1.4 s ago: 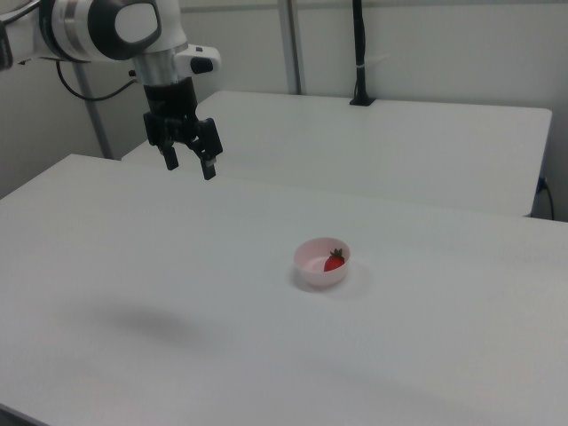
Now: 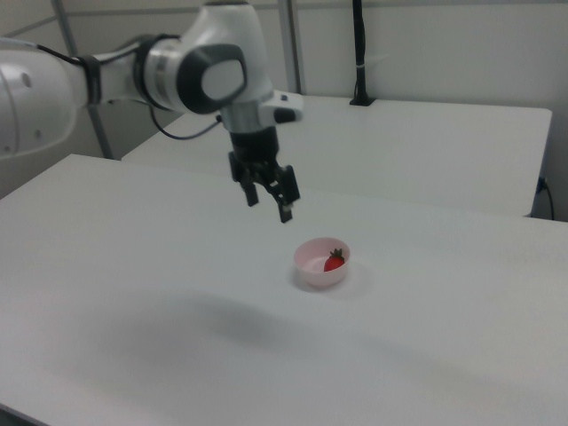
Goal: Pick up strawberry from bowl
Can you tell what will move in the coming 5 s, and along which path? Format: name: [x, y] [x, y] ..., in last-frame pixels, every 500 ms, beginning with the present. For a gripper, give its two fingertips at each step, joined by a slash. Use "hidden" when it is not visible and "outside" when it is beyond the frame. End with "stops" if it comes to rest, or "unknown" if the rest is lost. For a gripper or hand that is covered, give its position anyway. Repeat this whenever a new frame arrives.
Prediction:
red strawberry: [334, 263] [334, 263] [334, 263] [333, 263] [331, 264] [331, 258] [350, 274] [370, 292] [391, 310] stops
gripper: [287, 220]/[257, 206] [320, 239]/[300, 221] [336, 251]/[320, 235] [341, 263]/[324, 246] [341, 273]/[326, 258] [341, 263]/[331, 253] [340, 253]/[327, 245] [385, 281]/[367, 275] [404, 313]/[385, 307] [393, 275]/[353, 264] [258, 195]/[222, 187]

